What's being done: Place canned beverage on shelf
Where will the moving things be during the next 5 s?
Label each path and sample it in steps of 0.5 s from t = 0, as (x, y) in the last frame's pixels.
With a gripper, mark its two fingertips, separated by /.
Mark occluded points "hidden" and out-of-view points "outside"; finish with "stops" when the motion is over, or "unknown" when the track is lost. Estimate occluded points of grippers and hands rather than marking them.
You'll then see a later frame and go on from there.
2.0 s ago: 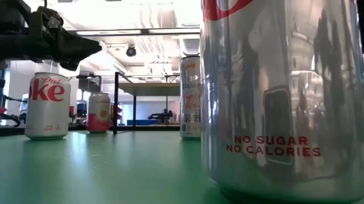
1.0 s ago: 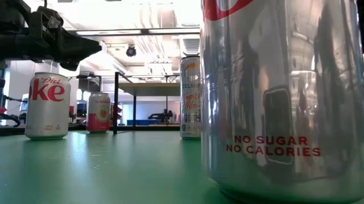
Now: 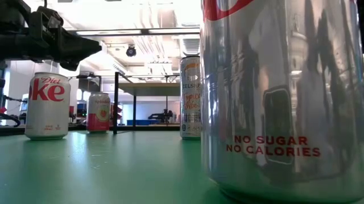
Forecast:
robot's left gripper: (101, 47)/(99, 44) (101, 47)/(99, 44) (101, 48)/(99, 44) (101, 47)/(99, 44) (101, 47)/(99, 44) (99, 58)/(101, 56) (90, 67)/(93, 64) (86, 70)/(89, 67) (81, 68)/(86, 65) (79, 71)/(86, 70) (91, 75)/(101, 75)

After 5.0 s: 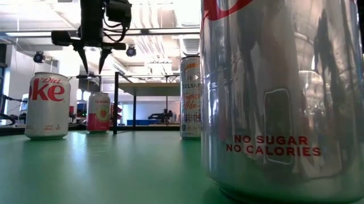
pink and white Spindrift can: (98, 112) (98, 112) (98, 112) (98, 112) (97, 112) (94, 112) (93, 99) (95, 79) (110, 61) (125, 53) (146, 60)
robot's left gripper: (91, 75)/(101, 75) (95, 87)/(104, 87) (88, 89)/(112, 89) (89, 98)/(114, 99) (86, 101)/(111, 103) (84, 109)/(108, 111) (81, 106)/(100, 108) (84, 72)/(103, 73) (103, 60)/(119, 58) (116, 53)/(132, 50) (137, 60)/(153, 56)

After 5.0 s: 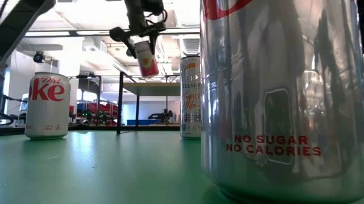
pink and white Spindrift can: (146, 60) (148, 64) (148, 68) (148, 69) (152, 70) stops
robot's left gripper: (137, 60)/(153, 56) (140, 65)/(155, 62) (138, 70)/(153, 67) (137, 69)/(153, 66) (138, 67)/(155, 63) (137, 65)/(159, 63) (141, 57)/(164, 58) (140, 55)/(166, 56) (137, 58)/(162, 59) (137, 59)/(160, 60) (144, 62)/(159, 63)

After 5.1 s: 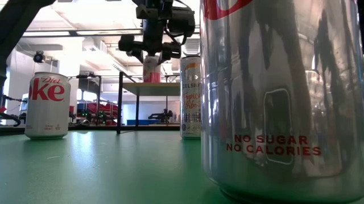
robot's left gripper: (144, 64)/(158, 65) (142, 64)/(159, 66) (143, 66)/(165, 68) (142, 70)/(164, 72) (145, 73)/(163, 75) (144, 73)/(160, 74) (140, 72)/(156, 73) (143, 72)/(158, 73) (143, 72)/(160, 74) (141, 66)/(163, 68) (137, 50)/(161, 49)

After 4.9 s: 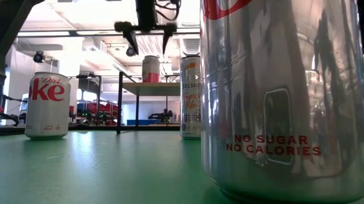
robot's left gripper: (140, 55)/(164, 54) (137, 46)/(160, 42) (144, 48)/(154, 44) (141, 32)/(145, 28) (142, 45)/(143, 42) (143, 48)/(141, 47) (148, 53)/(144, 51) (152, 63)/(147, 61) (152, 64)/(146, 60) (152, 63)/(148, 61) (151, 64)/(150, 60)

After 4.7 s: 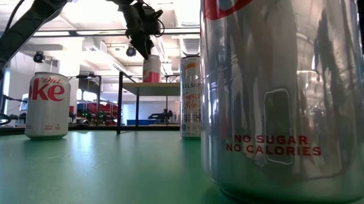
robot's left gripper: (152, 63)/(148, 61) (150, 64)/(150, 60) (148, 62)/(148, 60) (147, 62)/(149, 59) (149, 61)/(153, 58) (148, 62)/(153, 59) (148, 62)/(153, 59) (147, 62)/(154, 58) (145, 61)/(153, 56) (135, 48)/(145, 42) (84, 48)/(101, 39)

